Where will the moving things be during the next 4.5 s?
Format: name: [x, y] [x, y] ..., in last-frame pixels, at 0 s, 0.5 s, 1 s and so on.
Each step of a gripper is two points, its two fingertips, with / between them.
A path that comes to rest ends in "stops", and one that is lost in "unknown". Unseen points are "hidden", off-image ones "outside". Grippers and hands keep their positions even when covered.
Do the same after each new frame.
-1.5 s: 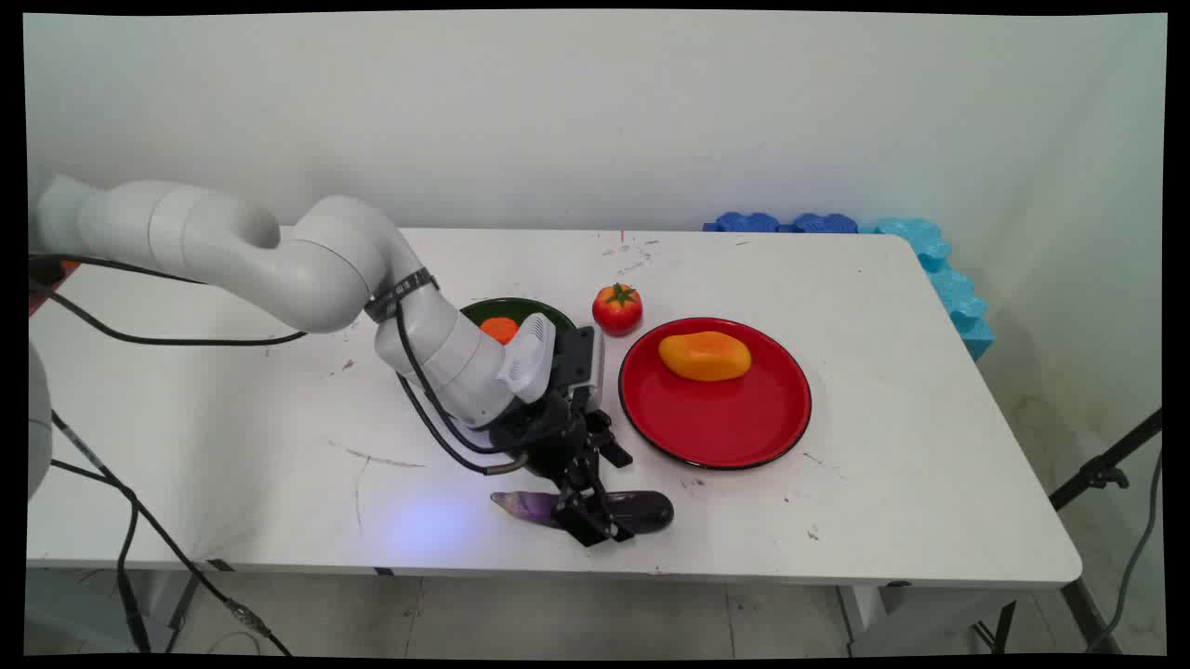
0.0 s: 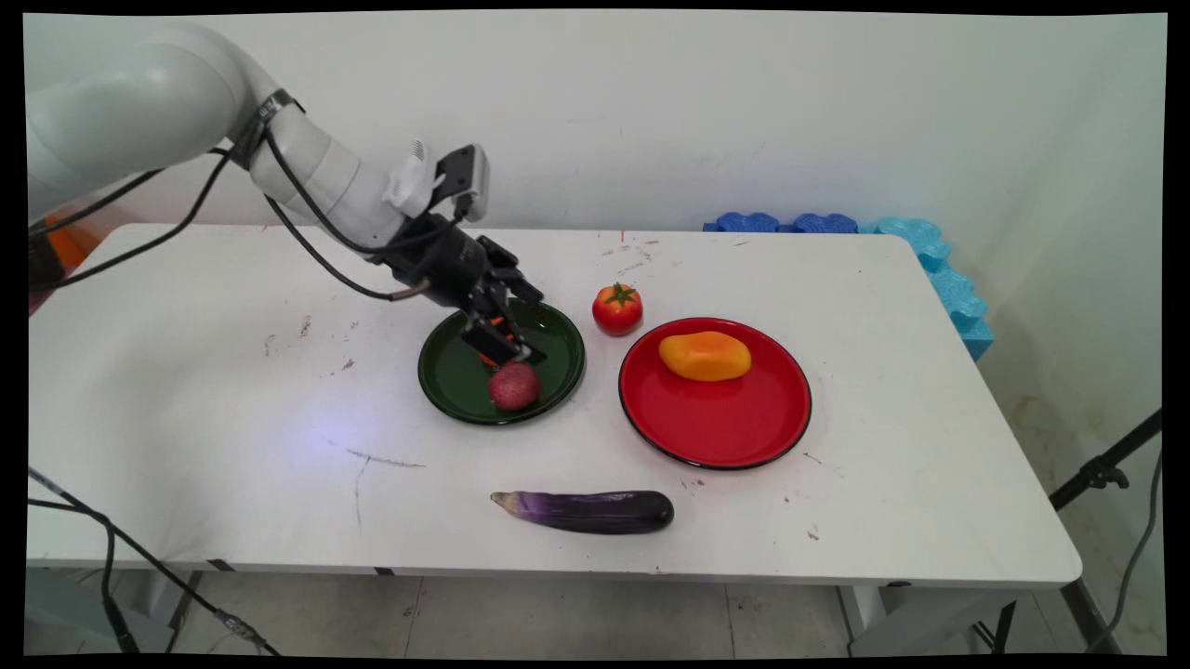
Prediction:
orange carrot chunk: [500, 342] [500, 342] [500, 342] [500, 342] [505, 340] [525, 314] [555, 321] [576, 380] [582, 431] [584, 450]
robot gripper: [526, 355]/[539, 297] [509, 350]/[507, 297] [496, 355]/[490, 305] [501, 353]/[495, 313] [507, 350]/[501, 319] [527, 324]/[522, 294] [555, 332]/[553, 298] [576, 391]/[575, 354] [582, 445]/[580, 407] [584, 465]/[584, 426]

